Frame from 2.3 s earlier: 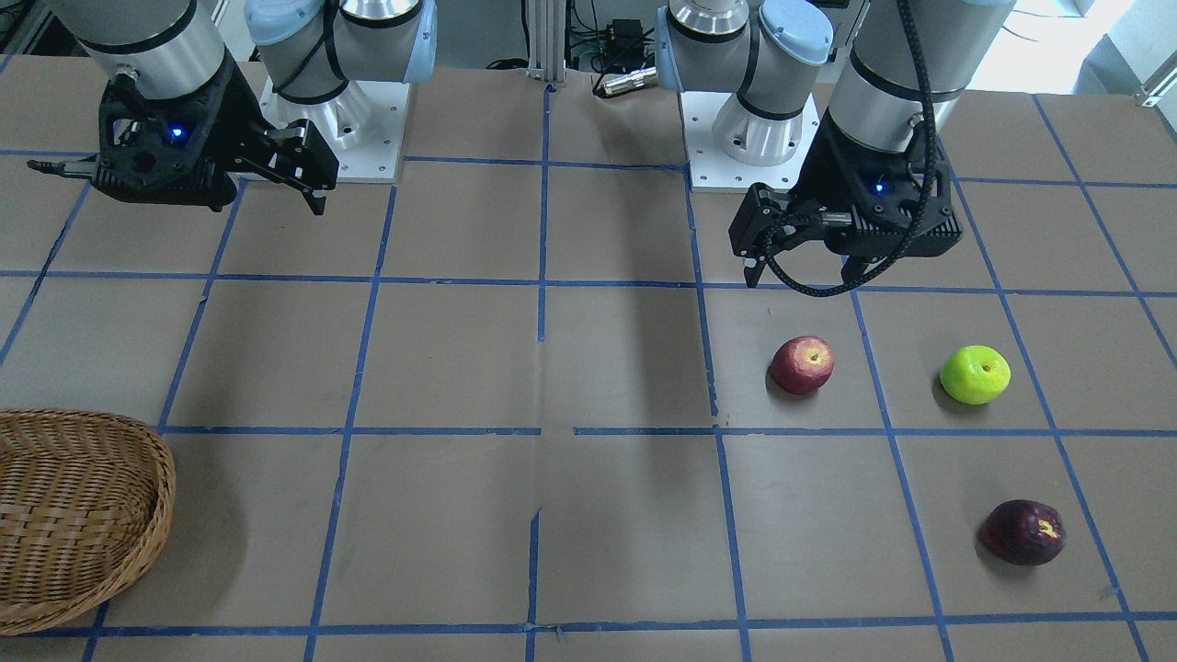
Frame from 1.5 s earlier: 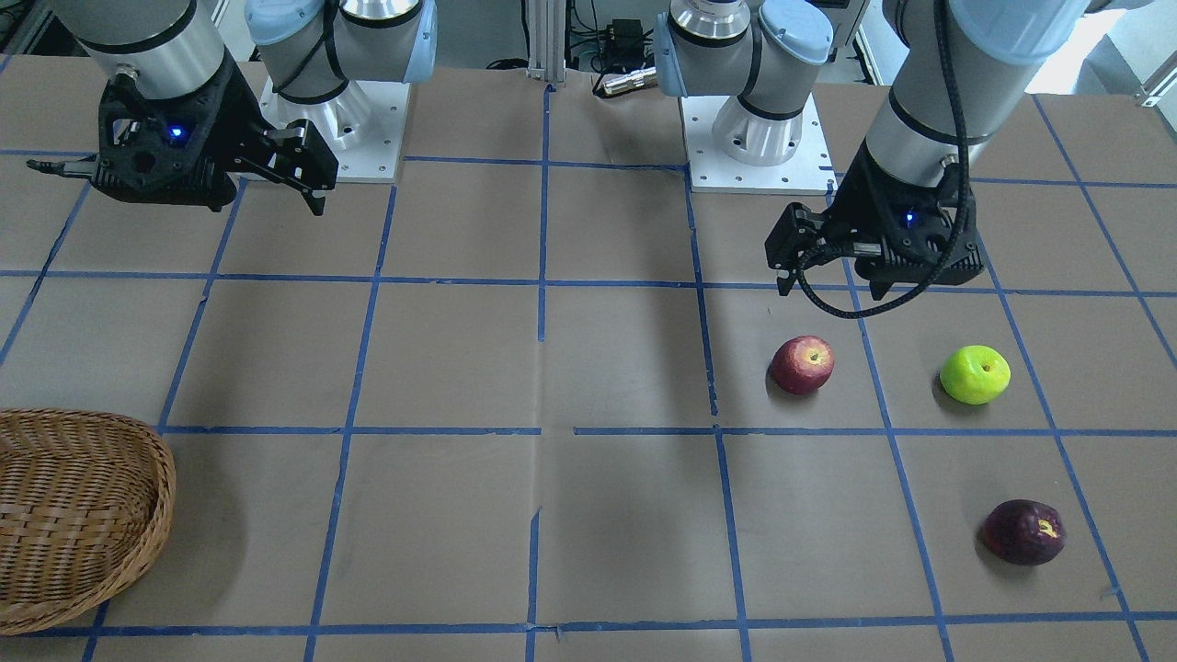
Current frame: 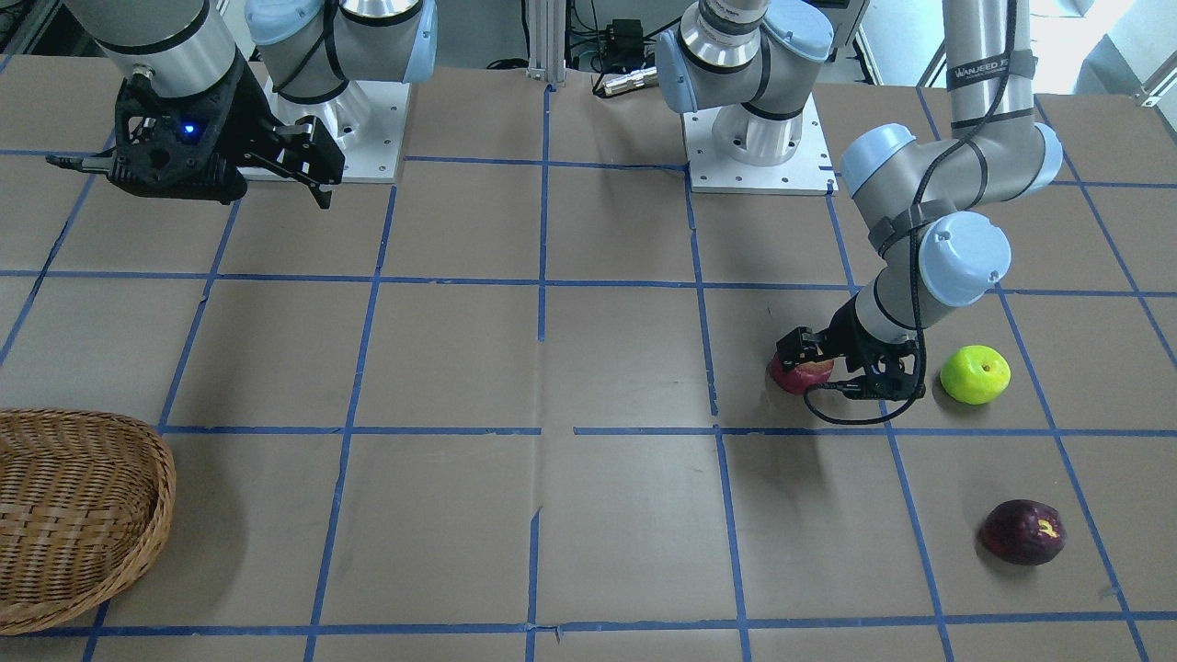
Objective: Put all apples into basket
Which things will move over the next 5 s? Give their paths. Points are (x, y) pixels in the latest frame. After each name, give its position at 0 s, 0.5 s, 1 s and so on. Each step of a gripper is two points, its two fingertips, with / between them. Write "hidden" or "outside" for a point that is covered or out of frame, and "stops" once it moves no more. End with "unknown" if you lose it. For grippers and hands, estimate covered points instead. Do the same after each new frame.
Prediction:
red apple: (802, 366) (794, 373) (733, 385) (579, 408) (557, 430) (542, 443) stops
robot's left gripper: (844, 366)/(785, 365) (825, 373)/(773, 371) (755, 391)/(705, 398) (610, 404)/(559, 419) (572, 423)/(520, 441) (650, 415)/(580, 431) (855, 375)/(778, 378) (1000, 364)/(925, 354) (1030, 382)/(964, 363) (1001, 396)/(940, 374) (981, 393)/(929, 374)
robot's right gripper: (328, 204)/(238, 200) (328, 204)/(238, 200) (328, 204)/(239, 200) (329, 208)/(241, 204) (333, 227)/(246, 223) (340, 281)/(255, 278) (373, 335)/(289, 334) (473, 377)/(394, 378) (523, 396)/(449, 397) (551, 410)/(480, 413) (568, 416)/(500, 422)

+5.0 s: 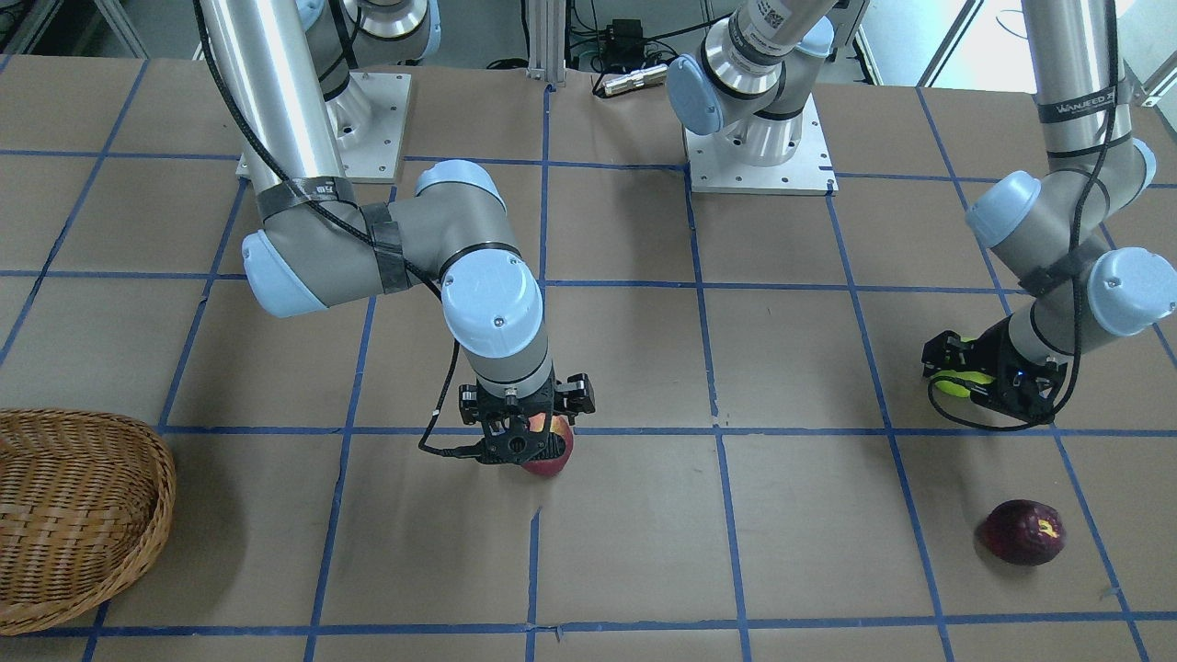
red apple: (542, 443) (539, 445) (536, 446) (477, 446) (272, 445) (68, 443) hidden hidden hidden hidden hidden
green apple: (964, 371) (884, 363) (804, 354) (725, 357) (646, 391) (567, 424) (554, 430) stops
robot's left gripper: (979, 391)/(926, 373) (914, 367)/(858, 357) (811, 361)/(751, 363) (732, 368)/(675, 379) (625, 402)/(571, 415) (587, 429)/(533, 443) (605, 440)/(537, 451) (774, 437)/(700, 435) (972, 455)/(896, 448) (1082, 497)/(1001, 487) (1078, 530)/(1002, 514)
robot's right gripper: (569, 416)/(501, 422) (573, 427)/(508, 433) (568, 431)/(514, 436) (500, 426)/(439, 427) (297, 422)/(227, 414) (108, 420)/(33, 417) (1, 470)/outside outside outside (11, 465)/outside (192, 408)/(99, 420)

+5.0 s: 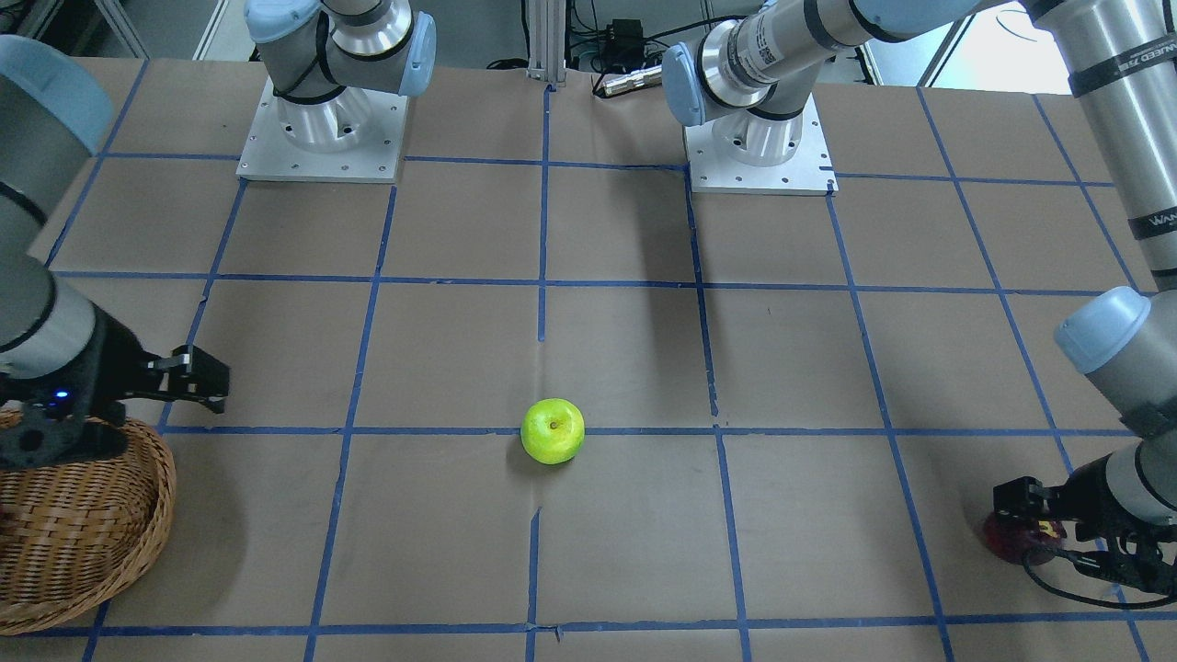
green apple: (554, 430) (554, 430) (554, 430) (554, 430) (496, 432) (417, 435) (337, 438) (203, 461) (70, 484) (14, 498) (19, 505)
dark purple apple: (1021, 531) (1018, 531) (978, 503) (917, 457) (818, 440) (703, 433) (590, 427) (574, 433) (559, 439) stops
robot's left gripper: (1076, 531)/(1001, 514) (1051, 532)/(984, 513) (1030, 518)/(972, 502) (954, 454)/(898, 448) (856, 400)/(801, 403) (731, 372)/(676, 383) (619, 408)/(567, 424) (574, 420)/(510, 437) (665, 380)/(589, 397) (752, 297)/(672, 299) (825, 284)/(737, 283)
robot's right gripper: (211, 407)/(119, 419) (441, 412)/(361, 414) (570, 431)/(500, 418) (588, 428)/(522, 414) (588, 435)/(524, 421) (573, 442)/(514, 428) (389, 450)/(326, 423) (144, 456)/(72, 435) (57, 488)/outside (52, 514)/outside (53, 515)/outside

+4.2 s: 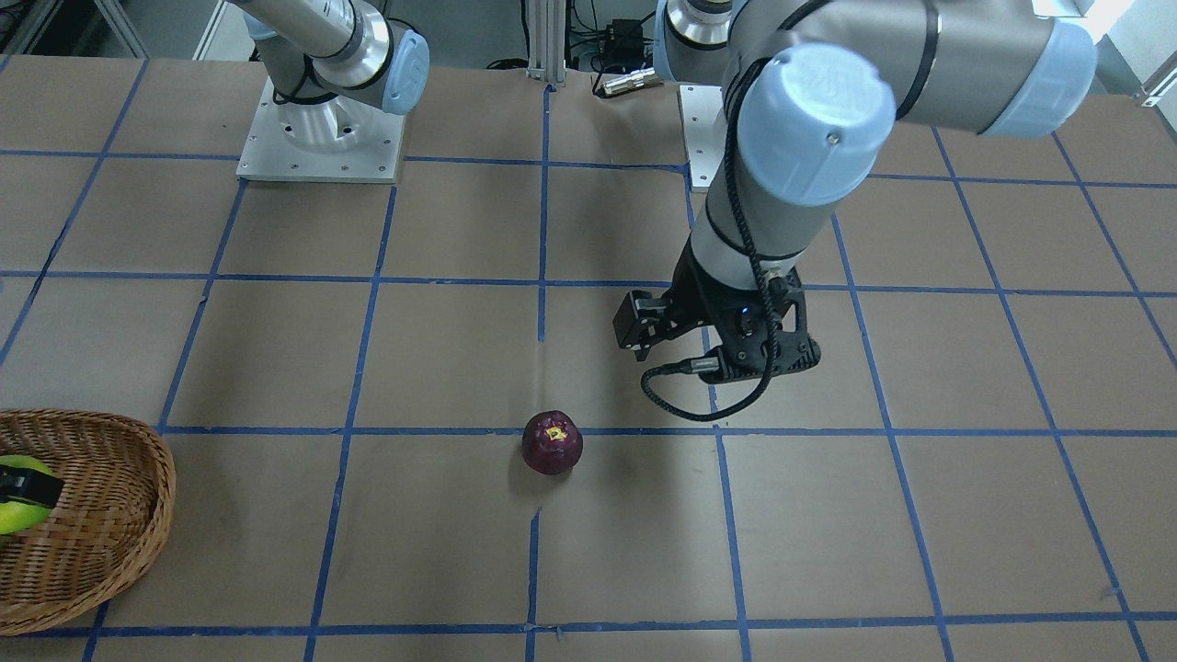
dark purple apple: (552, 441) (552, 441) (552, 441) (552, 441) (552, 441) (552, 441) (552, 441) (551, 442) (549, 443) (547, 445) (427, 459)
robot's left gripper: (720, 342)/(639, 354) (786, 284)/(700, 282) (832, 280)/(745, 280) stops
robot's right gripper: (53, 499)/outside (53, 519)/outside (54, 500)/outside (172, 449)/(86, 438) (427, 433)/(353, 413) (546, 438)/(479, 413) (584, 434)/(519, 412) (591, 437)/(528, 417) (592, 448)/(531, 429) (576, 446)/(522, 428) (419, 437)/(355, 415)

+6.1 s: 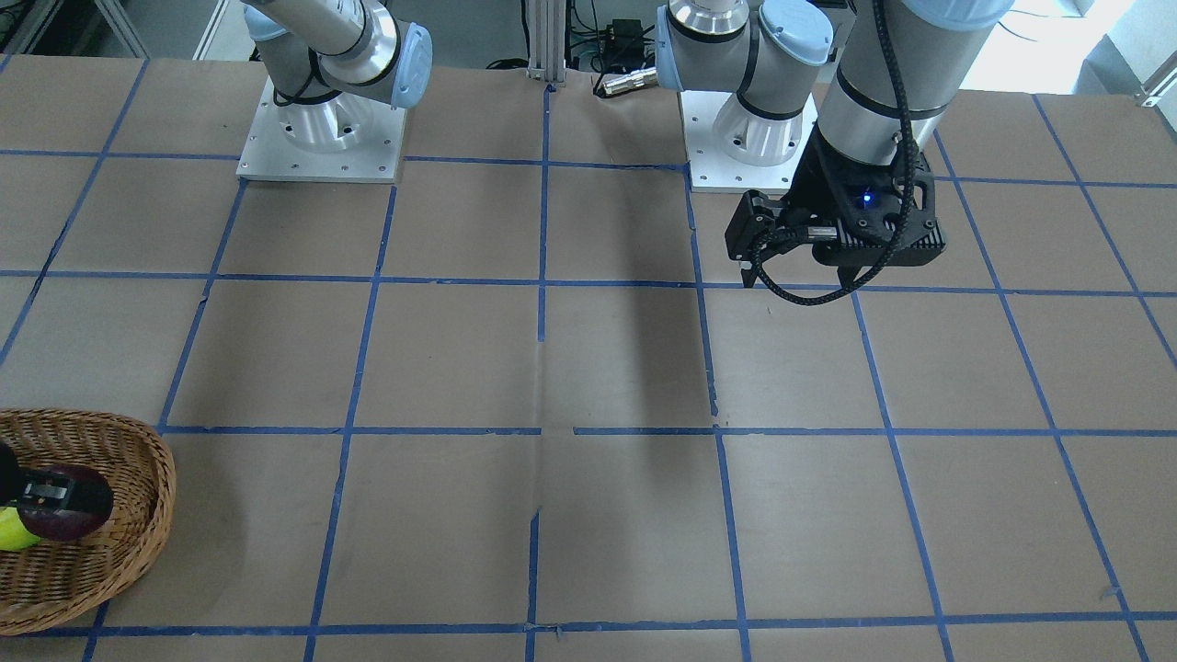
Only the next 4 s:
dark purple apple: (66, 502) (80, 499) (95, 495) (105, 493) stops
robot's right gripper: (107, 501)/(39, 491) (124, 502)/(58, 492) (124, 487)/(45, 476) (140, 444)/(54, 436) (250, 331)/(152, 325) (321, 252)/(228, 246) (321, 243)/(231, 238) (313, 235)/(219, 231) (316, 233)/(221, 229)

